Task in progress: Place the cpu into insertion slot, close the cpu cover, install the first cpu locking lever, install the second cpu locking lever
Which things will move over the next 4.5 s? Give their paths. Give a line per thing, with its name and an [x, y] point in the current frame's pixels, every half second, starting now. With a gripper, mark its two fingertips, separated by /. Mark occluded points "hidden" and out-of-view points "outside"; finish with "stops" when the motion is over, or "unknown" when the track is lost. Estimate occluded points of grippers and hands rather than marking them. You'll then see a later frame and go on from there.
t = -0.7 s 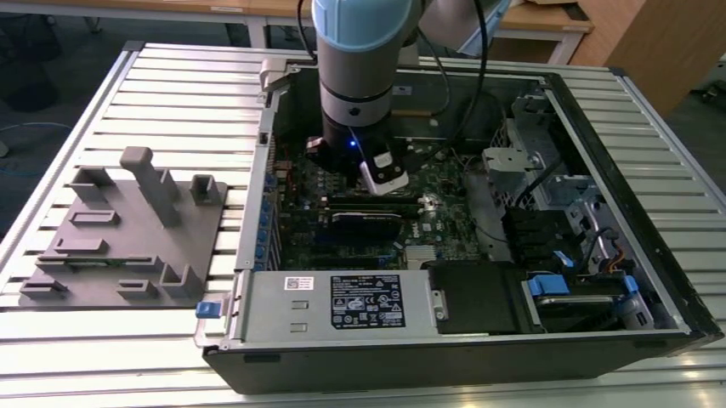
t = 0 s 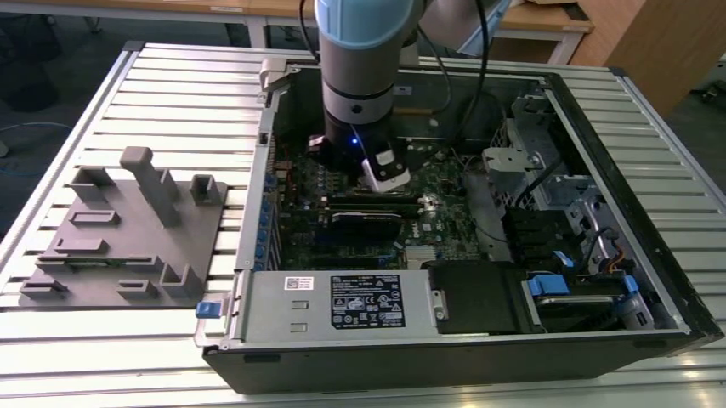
gripper: [355, 188]/[355, 188] [355, 185]/[355, 185] [358, 181]/[358, 181] [365, 180]/[365, 180] [369, 181]/[369, 181] [373, 181]/[373, 181] [377, 178]/[377, 178] stops

